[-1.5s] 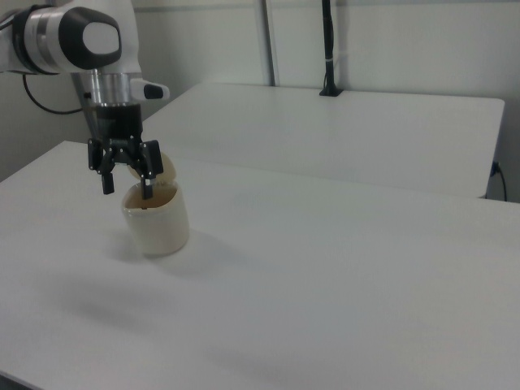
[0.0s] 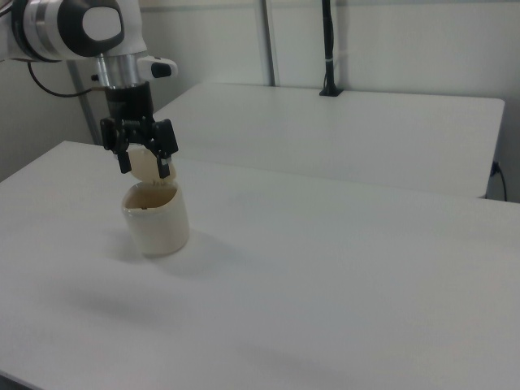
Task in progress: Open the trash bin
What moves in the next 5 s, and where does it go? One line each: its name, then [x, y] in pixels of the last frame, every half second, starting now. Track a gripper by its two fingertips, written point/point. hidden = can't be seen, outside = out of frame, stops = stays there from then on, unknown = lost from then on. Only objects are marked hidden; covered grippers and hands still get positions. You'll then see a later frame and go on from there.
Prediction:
gripper: [165, 177]/[129, 173] [172, 171]/[137, 167] [180, 158]/[151, 155] [179, 139]/[176, 138] [160, 122]/[160, 122] [146, 117]/[146, 117] [147, 116]/[147, 116] [149, 113]/[149, 113] [150, 123]/[150, 123] [153, 138]/[153, 138] [155, 150]/[154, 150]

